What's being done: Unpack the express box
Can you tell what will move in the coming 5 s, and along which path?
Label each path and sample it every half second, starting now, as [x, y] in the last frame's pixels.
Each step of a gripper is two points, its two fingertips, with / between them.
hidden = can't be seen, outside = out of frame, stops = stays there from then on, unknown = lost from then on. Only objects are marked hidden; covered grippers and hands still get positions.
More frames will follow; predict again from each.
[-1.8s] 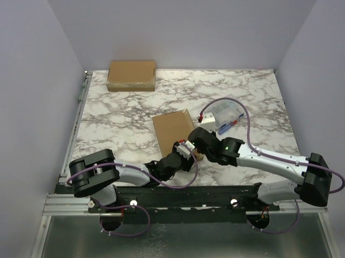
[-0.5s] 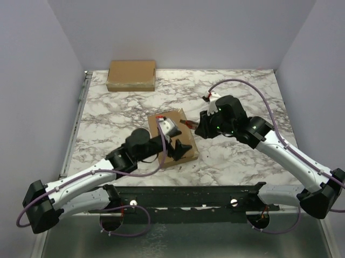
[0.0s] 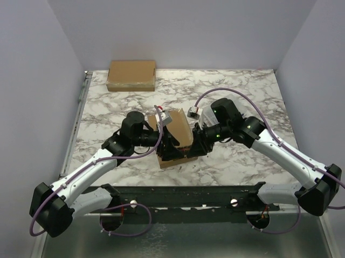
red utility knife: [189, 147] [189, 145] [185, 129] [187, 123] [195, 115] [196, 116] [194, 117] [193, 118] [192, 117] [192, 118] [192, 121]
left gripper: [180, 144]/[184, 156] [180, 149]/[183, 156] [178, 137]/[182, 142] [178, 133]/[180, 139] [171, 130]/[169, 142] [172, 144]/[189, 157] [177, 142]/[191, 157] [177, 141]/[192, 157] [177, 141]/[193, 157] [175, 141]/[192, 157] [173, 141]/[191, 156]
right gripper: [189, 147]/[188, 155] [185, 146]/[185, 155] [178, 126]/[185, 132] [177, 120]/[184, 127] [191, 108]/[196, 117] [191, 109]/[196, 119] [190, 111]/[195, 122] [189, 111]/[194, 122] [188, 112]/[194, 123] [189, 115]/[194, 125] [189, 119]/[194, 128]

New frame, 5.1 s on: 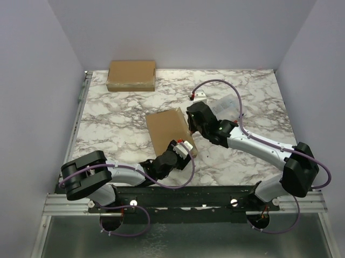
brown cardboard express box: [171, 137] [171, 137] [171, 137] [172, 137] [172, 136] [169, 135] [168, 135] [168, 134] [172, 133] [177, 133] [178, 132]
red utility knife: [192, 121] [194, 126] [196, 131] [197, 135] hidden hidden [207, 136] hidden hidden [208, 112] [201, 104]
left gripper: [173, 141]/[190, 156] [172, 142]/[190, 156] [172, 142]/[190, 155] [172, 142]/[190, 155] [172, 142]/[189, 155] [170, 138]/[191, 152] [150, 118]/[167, 136] [145, 107]/[153, 121] [146, 108]/[153, 123] [142, 114]/[150, 133] [152, 132]/[159, 148]
right gripper: [189, 119]/[194, 129] [191, 124]/[195, 132] [192, 129]/[197, 136] [192, 136]/[198, 143] [195, 143]/[200, 148] [202, 137]/[206, 142] [204, 135]/[208, 139] [185, 146]/[191, 151] [188, 136]/[193, 141] [206, 112]/[210, 117] [199, 104]/[204, 108]

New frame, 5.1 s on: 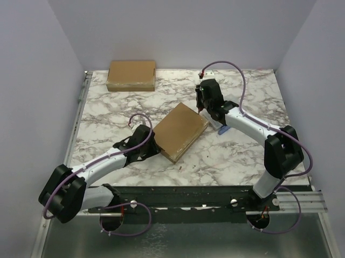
brown cardboard express box: [178, 132] [175, 136] [174, 138] [174, 141] stops
red utility knife: [200, 102] [200, 131] [194, 144] [178, 133] hidden hidden hidden hidden hidden hidden hidden
left gripper: [154, 135]/[161, 151] [153, 117]/[158, 130] [151, 106]/[156, 120] [147, 107]/[156, 126] [146, 109]/[155, 129] [146, 111]/[154, 130] [146, 112]/[152, 130] [145, 112]/[152, 131] stops
right gripper: [197, 103]/[203, 106] [195, 128]/[201, 135] [187, 139]/[193, 148] [170, 129]/[178, 138] [159, 125]/[166, 134] [155, 127]/[161, 134] [151, 128]/[157, 134] [151, 131]/[156, 137] [151, 133]/[156, 139] stops

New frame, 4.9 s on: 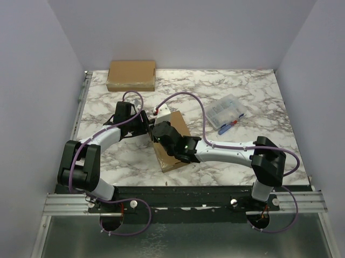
red utility knife: hidden hidden hidden hidden hidden hidden hidden [229, 117] [229, 146] [228, 148] [229, 144]
left gripper: [144, 110]/[151, 131] [144, 110]/[151, 131] [144, 110]/[151, 131] [144, 111]/[151, 131] [143, 110]/[153, 131] [143, 108]/[153, 129] [142, 105]/[153, 126] [142, 102]/[152, 123] [138, 113]/[152, 132] [138, 124]/[154, 143] [141, 126]/[155, 144]
right gripper: [151, 134]/[156, 140] [151, 135]/[156, 142] [151, 137]/[155, 143] [151, 143]/[156, 149] [154, 156]/[159, 162] [172, 150]/[177, 157] [200, 130]/[205, 139] [227, 111]/[232, 121] [231, 141]/[235, 149] [234, 138]/[240, 149] [215, 111]/[214, 130]

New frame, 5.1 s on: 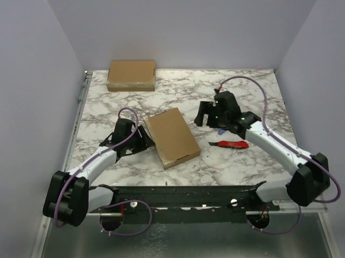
brown cardboard express box: [172, 138] [172, 138] [171, 138] [170, 139] [170, 139] [172, 140] [176, 139] [177, 138] [180, 136] stops
left gripper: [142, 126]/[155, 144] [144, 127]/[154, 144] [145, 128]/[152, 145] [146, 130]/[152, 146] [146, 132]/[151, 145] [147, 134]/[152, 145] [151, 136]/[156, 143] [153, 138]/[157, 142] [154, 126]/[159, 130] [155, 115]/[159, 120] [153, 116]/[158, 122]
right gripper: [202, 102]/[196, 125] [194, 110]/[191, 132] [191, 114]/[188, 137] [195, 115]/[188, 138] [200, 116]/[192, 138] [197, 113]/[189, 136] [198, 114]/[187, 136] [203, 116]/[189, 137] [201, 108]/[190, 129] [200, 100]/[190, 122] [197, 95]/[188, 116]

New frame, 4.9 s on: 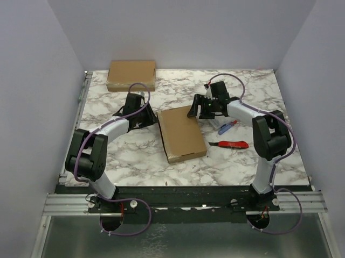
brown cardboard express box: [182, 134] [178, 134] [178, 134] [178, 134] [179, 133] [171, 122] [161, 115] [155, 114] [156, 117] [160, 120] [162, 123]
small clear plastic packet: hidden hidden hidden hidden hidden hidden hidden [146, 128] [149, 130] [155, 134] [157, 136]
left gripper: [154, 115]/[158, 121] [148, 120]/[152, 126] [149, 129]/[153, 134] [152, 136]/[157, 140] [153, 138]/[158, 141] [148, 122]/[151, 125] [142, 112]/[146, 116] [137, 109]/[140, 113] [135, 106]/[138, 109] [134, 102]/[138, 106] [136, 100]/[139, 103]
right gripper: [196, 95]/[188, 116] [200, 95]/[188, 116] [202, 98]/[191, 120] [204, 102]/[194, 125] [201, 104]/[195, 126] [188, 93]/[185, 117] [167, 91]/[161, 115] [172, 95]/[161, 118] [177, 97]/[165, 119] [175, 97]/[164, 119] [172, 102]/[160, 123]

